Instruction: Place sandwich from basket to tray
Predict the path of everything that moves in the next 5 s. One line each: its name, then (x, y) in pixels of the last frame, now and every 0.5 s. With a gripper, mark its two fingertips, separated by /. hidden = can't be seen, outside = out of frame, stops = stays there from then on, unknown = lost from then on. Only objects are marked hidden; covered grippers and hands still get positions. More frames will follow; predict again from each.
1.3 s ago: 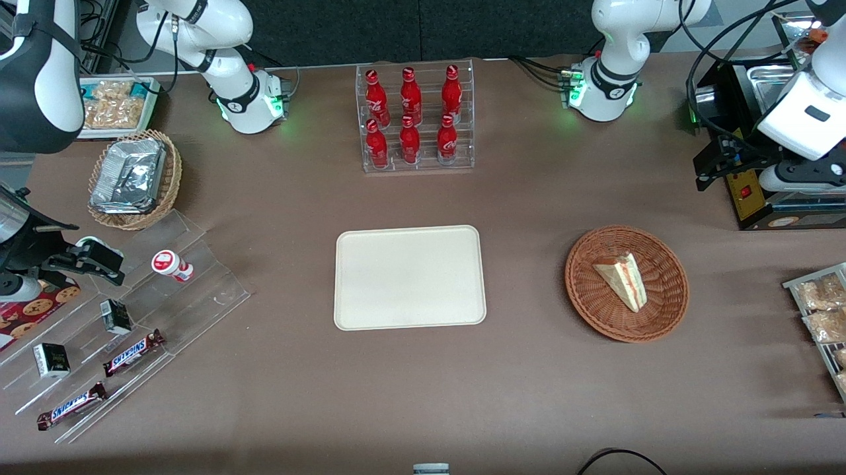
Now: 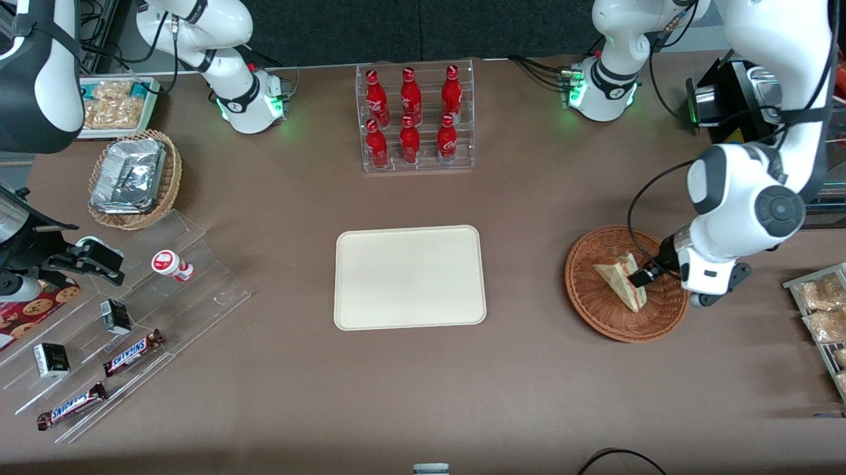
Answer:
triangular sandwich: (624, 280) (615, 278) (606, 277) (588, 276) (514, 279) (440, 282) (414, 283) stops
gripper: (633, 279)/(661, 257) (613, 285)/(637, 264) (617, 284)/(627, 276) (580, 267)/(591, 263) (472, 261)/(481, 261) (422, 274)/(429, 273) (410, 277)/(417, 276) (407, 283)/(431, 279) (469, 288)/(510, 280) (579, 264)/(621, 258) (647, 212)/(696, 208)

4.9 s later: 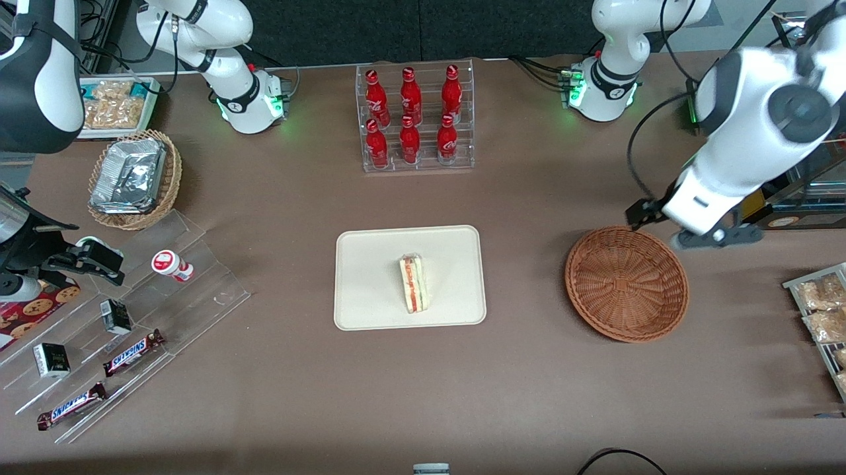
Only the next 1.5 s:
gripper: (634, 227)/(680, 222) (679, 191)/(734, 190) (704, 189)/(762, 186) (707, 184)/(766, 183)

